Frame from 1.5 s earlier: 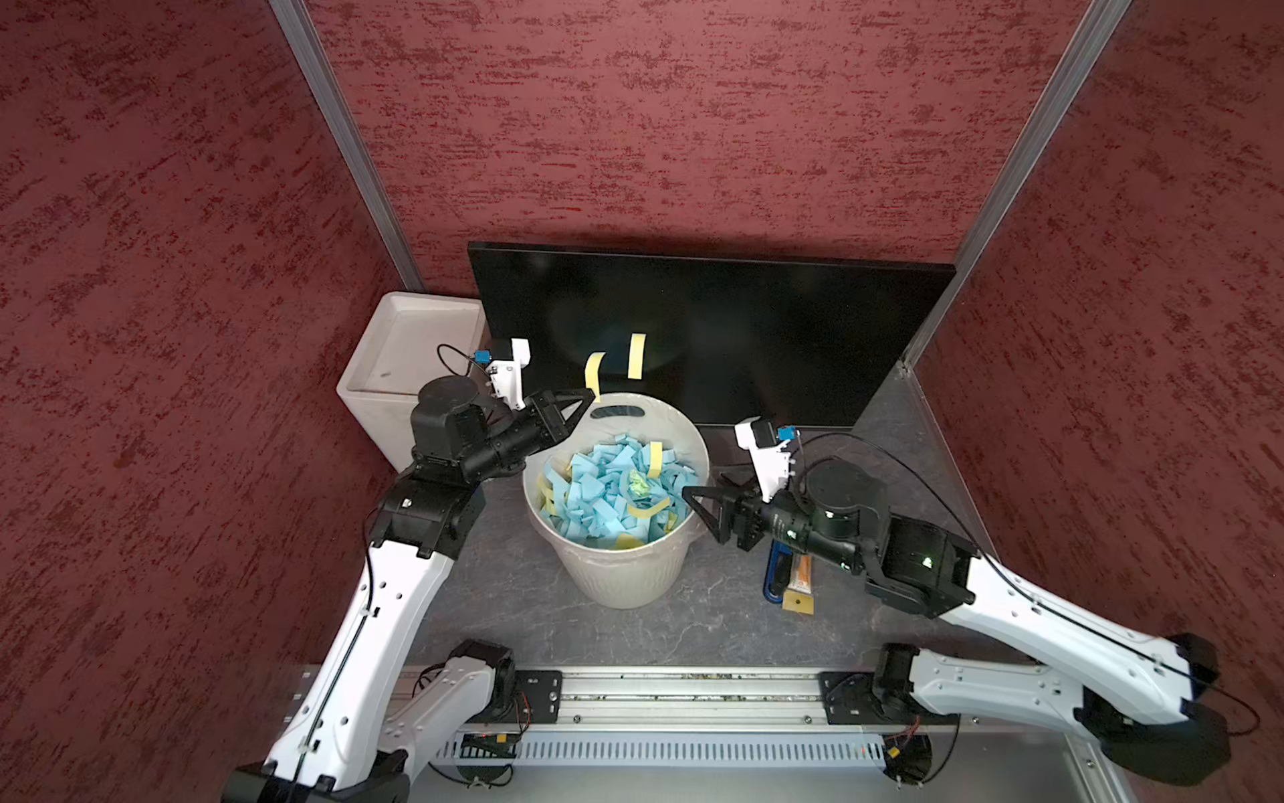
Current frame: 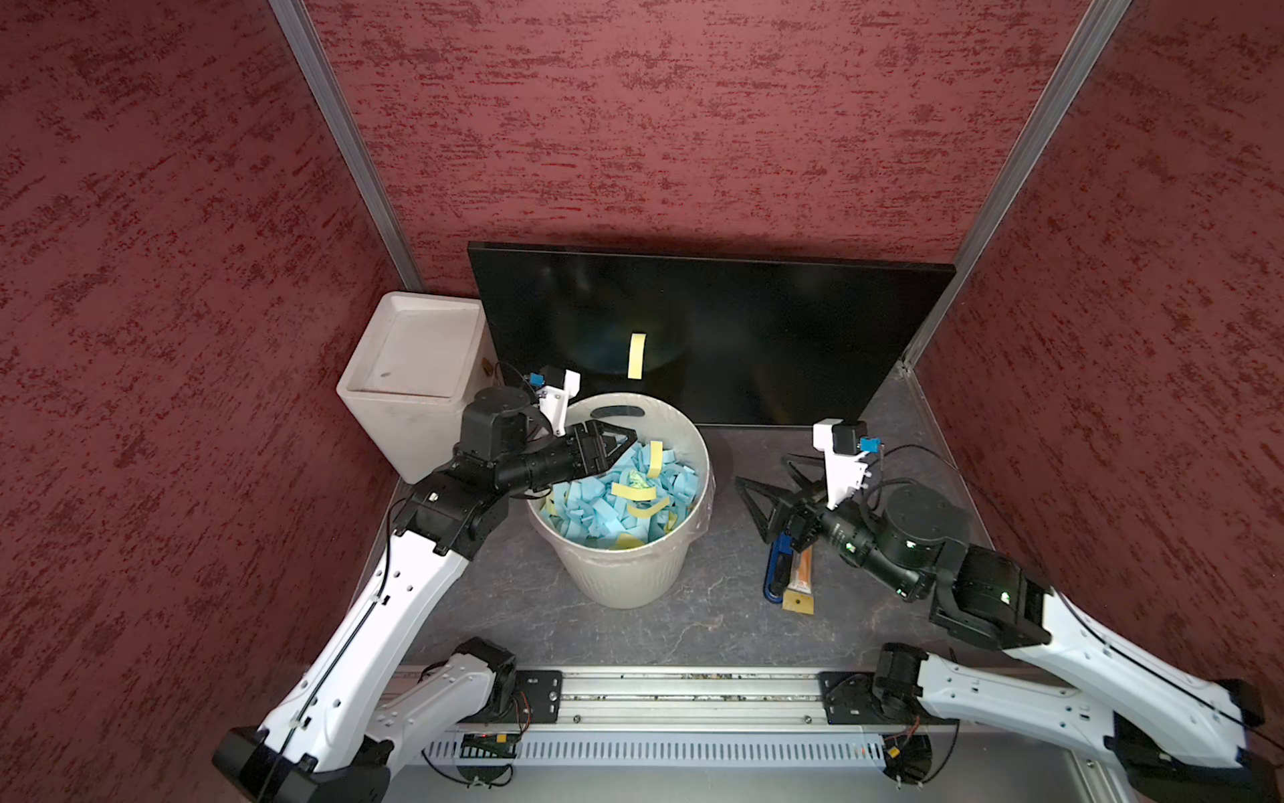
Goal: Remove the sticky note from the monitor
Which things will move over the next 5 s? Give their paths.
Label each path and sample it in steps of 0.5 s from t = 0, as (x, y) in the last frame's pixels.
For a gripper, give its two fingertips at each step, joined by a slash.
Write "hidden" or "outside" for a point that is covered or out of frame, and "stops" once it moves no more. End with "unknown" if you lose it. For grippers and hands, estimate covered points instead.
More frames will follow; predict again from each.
yellow sticky note: (636, 355) (636, 355) (636, 355) (635, 354) (634, 351) (634, 350) (634, 351) (632, 379) (629, 413) (627, 439) (626, 458)
robot's left gripper: (616, 441)/(635, 436) (620, 415)/(645, 407) (612, 399)/(638, 388) (617, 383)/(642, 371) (626, 375)/(643, 365) (632, 368)/(644, 362) (634, 368)/(636, 367) (631, 379)/(633, 379) (628, 431)/(630, 431) (616, 457)/(630, 455) (593, 437)/(626, 434)
robot's right gripper: (736, 483)/(779, 460) (751, 483)/(795, 461) (753, 484)/(798, 462) (758, 486)/(802, 463) (759, 488)/(804, 466) (759, 489)/(804, 468) (761, 490)/(805, 468) (767, 490)/(812, 469) (786, 484)/(837, 466) (802, 479)/(863, 468) (820, 463)/(884, 461)

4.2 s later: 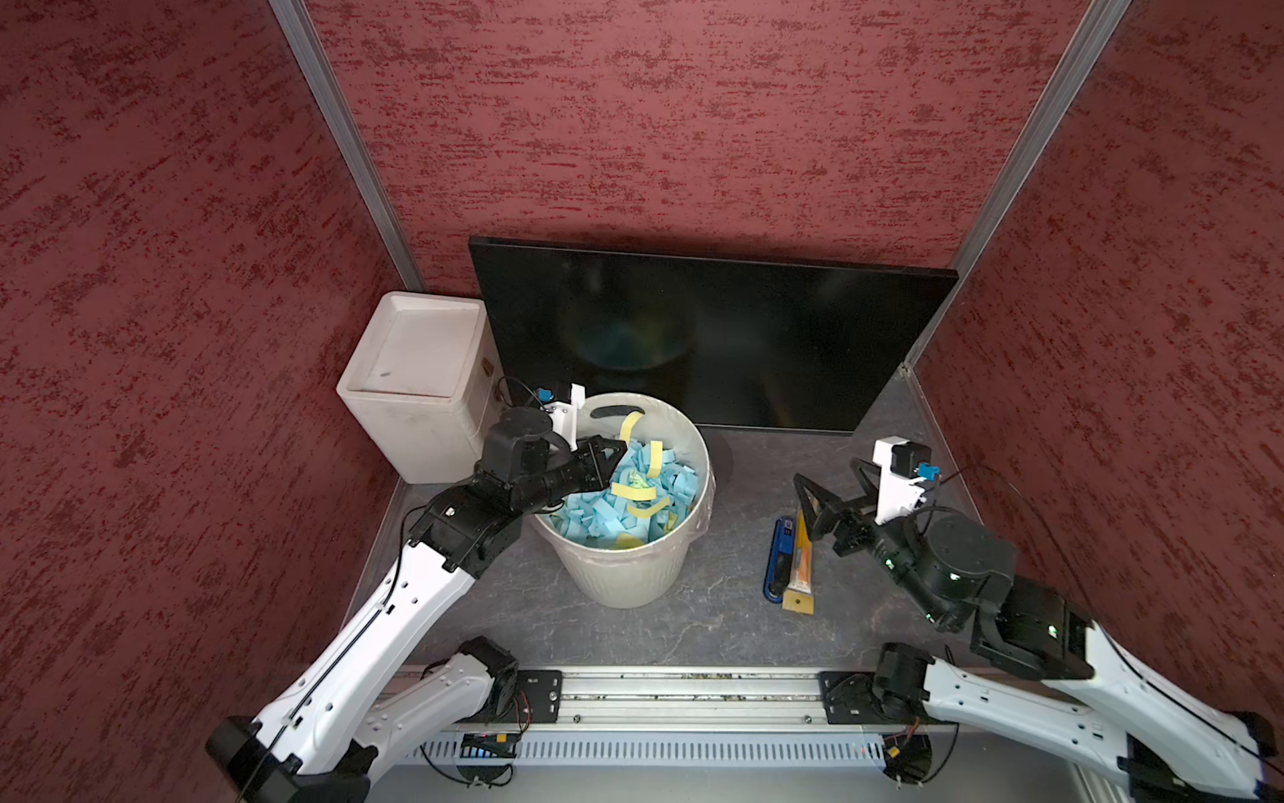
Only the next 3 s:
yellow sticky note: (628, 428) (627, 447) (626, 466) (618, 470) (622, 470) (630, 468) (633, 468)
robot's left gripper: (623, 448)/(626, 447) (611, 455)/(634, 452) (572, 426)/(612, 419) (502, 418)/(546, 403) (465, 453)/(510, 427) (479, 483)/(529, 465) (482, 460)/(531, 449)
robot's right gripper: (794, 479)/(849, 465) (807, 476)/(870, 468) (826, 453)/(890, 456) (846, 449)/(905, 463) (836, 454)/(891, 465) (827, 450)/(880, 458) (830, 445)/(881, 451)

